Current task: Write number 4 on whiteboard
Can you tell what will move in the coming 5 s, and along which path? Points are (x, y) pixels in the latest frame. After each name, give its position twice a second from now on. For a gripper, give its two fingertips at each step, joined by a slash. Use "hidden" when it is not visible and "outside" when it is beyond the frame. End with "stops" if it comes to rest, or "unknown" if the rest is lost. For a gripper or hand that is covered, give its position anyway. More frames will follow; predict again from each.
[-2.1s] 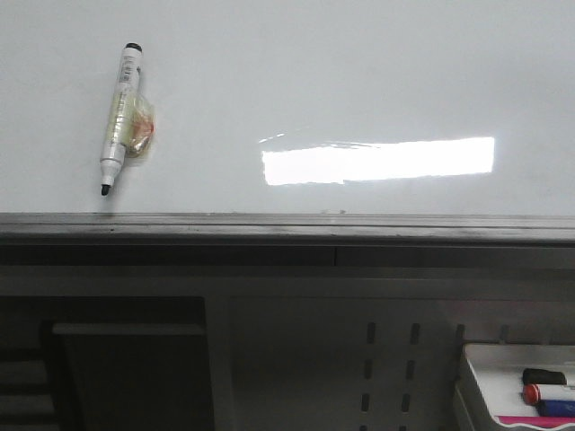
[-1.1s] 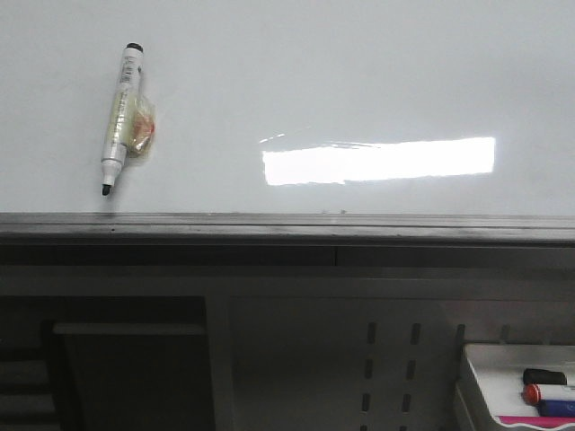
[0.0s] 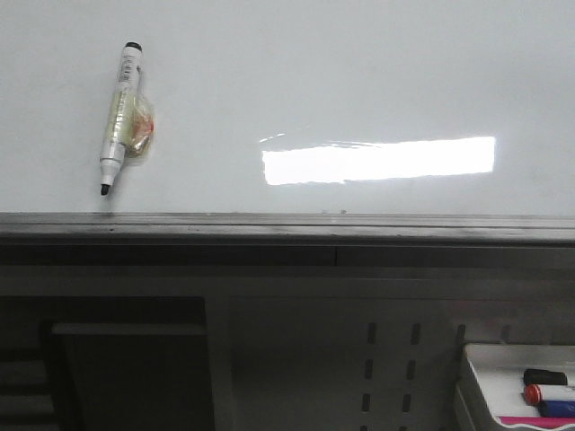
black marker with taped magnet: (122, 119) (122, 119) (122, 119) (122, 119) (123, 118) (140, 115) (198, 106) (260, 97) (258, 99) (270, 65) (272, 61)
robot's left gripper: outside outside outside (35, 151)/(91, 157) (100, 164)/(153, 169) (120, 169)/(130, 169) (179, 159)/(186, 169) (224, 145)/(227, 162) (225, 146)/(228, 164) (137, 105)/(171, 140) (99, 88)/(140, 115)
robot's right gripper: outside outside outside outside outside outside outside outside (346, 16)/(366, 18) (346, 14)/(361, 15) outside

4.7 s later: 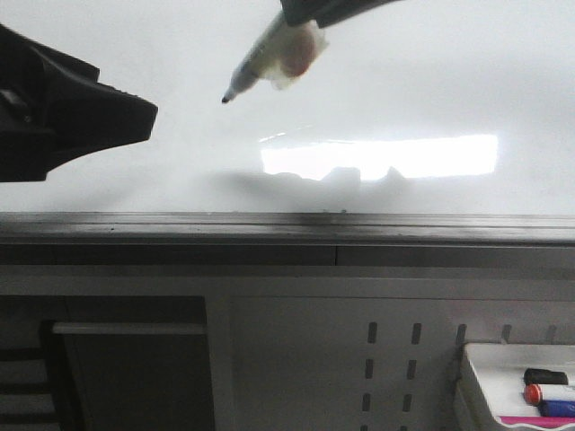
black marker with taped magnet: (279, 44) (267, 72) (270, 77) (297, 50) (276, 61) (244, 81) (212, 102) (152, 104) (102, 107) (104, 115) (108, 117)
robot's left gripper: (106, 94)/(146, 122) (98, 91)/(138, 117) (98, 92)/(138, 118) (98, 92)/(138, 118) (104, 93)/(142, 125) (165, 137)/(194, 184) (184, 154)/(190, 164) (138, 158)/(147, 160) (80, 147)/(91, 143) (91, 169)/(118, 161) (64, 104)/(100, 90)
robot's right gripper: outside outside (372, 29)/(384, 29) outside (345, 73)/(357, 72) (266, 39)/(280, 40) (260, 27)/(275, 27) outside outside outside outside

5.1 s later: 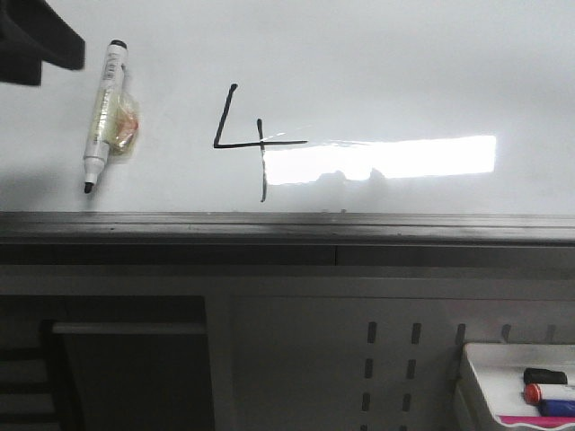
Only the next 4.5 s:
robot's left gripper: (43, 62)/(71, 50) outside outside stops

